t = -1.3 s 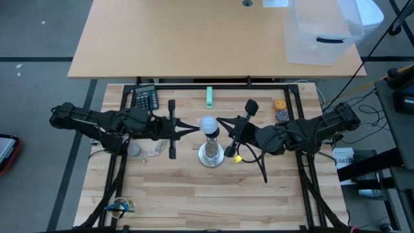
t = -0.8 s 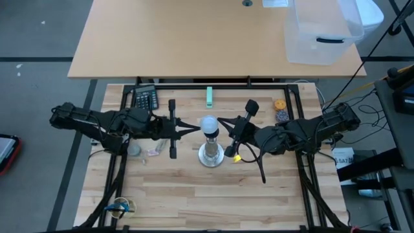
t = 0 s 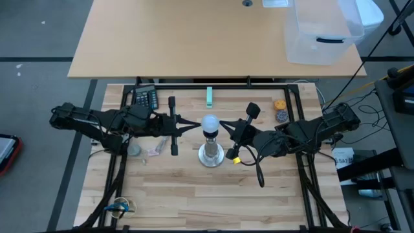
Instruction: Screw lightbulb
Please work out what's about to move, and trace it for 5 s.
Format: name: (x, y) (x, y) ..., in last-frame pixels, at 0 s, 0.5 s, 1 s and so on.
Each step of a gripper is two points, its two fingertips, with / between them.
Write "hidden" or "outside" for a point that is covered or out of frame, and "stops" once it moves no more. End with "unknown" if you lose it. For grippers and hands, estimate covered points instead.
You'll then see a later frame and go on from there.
robot's right gripper: (220, 122)/(220, 122) (220, 122)/(220, 122) (221, 125)/(221, 125) (220, 127)/(220, 127) (220, 129)/(220, 129) (221, 134)/(221, 134) (224, 127)/(224, 127) (223, 115)/(223, 115) (220, 112)/(220, 112) (220, 114)/(220, 114) (220, 118)/(220, 118)

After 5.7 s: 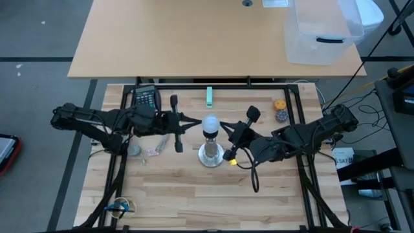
robot's left gripper: (203, 120)/(203, 120) (203, 117)/(203, 117) (199, 111)/(199, 111) (196, 124)/(196, 124) (201, 127)/(201, 127) (202, 123)/(202, 123) (203, 121)/(203, 121) (203, 119)/(203, 119) (205, 117)/(205, 117) (198, 116)/(198, 116) (198, 128)/(198, 128)
robot's right gripper: (219, 123)/(219, 123) (218, 126)/(218, 126) (220, 129)/(220, 129) (221, 120)/(221, 120) (220, 113)/(220, 113) (220, 114)/(220, 114) (220, 116)/(220, 116) (221, 122)/(221, 122) (220, 126)/(220, 126) (223, 129)/(223, 129) (223, 117)/(223, 117)

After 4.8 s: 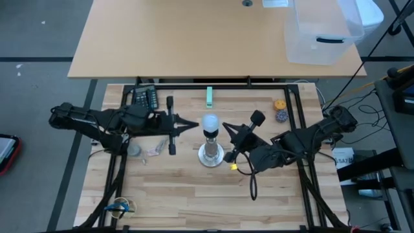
robot's left gripper: (198, 124)/(198, 124) (201, 129)/(201, 129) (203, 126)/(203, 126) (202, 125)/(202, 125) (202, 122)/(202, 122) (205, 117)/(205, 117) (199, 115)/(199, 115) (196, 130)/(196, 130) (203, 130)/(203, 130) (204, 126)/(204, 126) (204, 122)/(204, 122)
robot's right gripper: (224, 122)/(224, 122) (220, 113)/(220, 113) (219, 114)/(219, 114) (220, 119)/(220, 119) (220, 123)/(220, 123) (217, 131)/(217, 131) (219, 135)/(219, 135) (223, 124)/(223, 124) (221, 114)/(221, 114) (219, 113)/(219, 113) (220, 120)/(220, 120)

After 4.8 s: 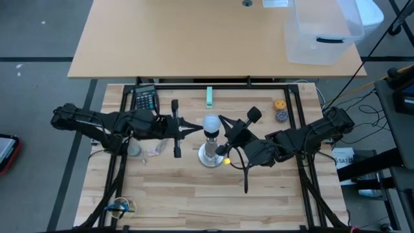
robot's left gripper: (204, 125)/(204, 125) (204, 114)/(204, 114) (201, 114)/(201, 114) (200, 127)/(200, 127) (201, 128)/(201, 128) (203, 124)/(203, 124) (203, 124)/(203, 124) (203, 120)/(203, 120) (206, 117)/(206, 117) (199, 116)/(199, 116) (200, 126)/(200, 126)
robot's right gripper: (219, 117)/(219, 117) (217, 129)/(217, 129) (219, 136)/(219, 136) (225, 125)/(225, 125) (222, 113)/(222, 113) (221, 113)/(221, 113) (221, 117)/(221, 117) (221, 124)/(221, 124) (219, 129)/(219, 129) (223, 131)/(223, 131) (226, 116)/(226, 116)

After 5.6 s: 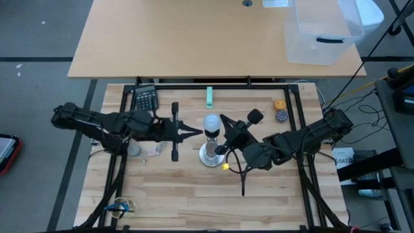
clear bundled cord with pink tag: (159, 146) (159, 146) (162, 143) (166, 140) (169, 137) (168, 138) (168, 138) (168, 138) hidden hidden (248, 120)
robot's left gripper: (203, 131)/(203, 131) (205, 128)/(205, 128) (205, 124)/(205, 124) (205, 117)/(205, 117) (204, 121)/(204, 121) (202, 132)/(202, 132) (204, 128)/(204, 128) (206, 125)/(206, 125) (206, 120)/(206, 120) (207, 113)/(207, 113) (203, 120)/(203, 120)
robot's right gripper: (222, 114)/(222, 114) (221, 115)/(221, 115) (222, 121)/(222, 121) (221, 128)/(221, 128) (222, 132)/(222, 132) (224, 120)/(224, 120) (222, 112)/(222, 112) (220, 115)/(220, 115) (221, 119)/(221, 119) (218, 128)/(218, 128) (218, 148)/(218, 148)

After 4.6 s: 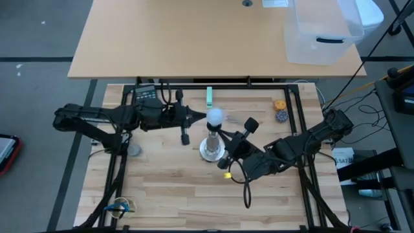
robot's left gripper: (207, 114)/(207, 114) (202, 124)/(202, 124) (198, 151)/(198, 151) (198, 150)/(198, 150) (200, 127)/(201, 133) (204, 117)/(205, 130) (218, 121)/(216, 133) (220, 125)/(219, 131) stops
robot's right gripper: (218, 129)/(218, 129) (219, 155)/(219, 155) (221, 166)/(221, 166) (220, 155)/(220, 155) (221, 146)/(221, 146) (227, 129)/(227, 129) (232, 120)/(232, 120) (233, 117)/(233, 117) (233, 113)/(233, 113) (235, 106)/(237, 100) (226, 110)/(231, 94)

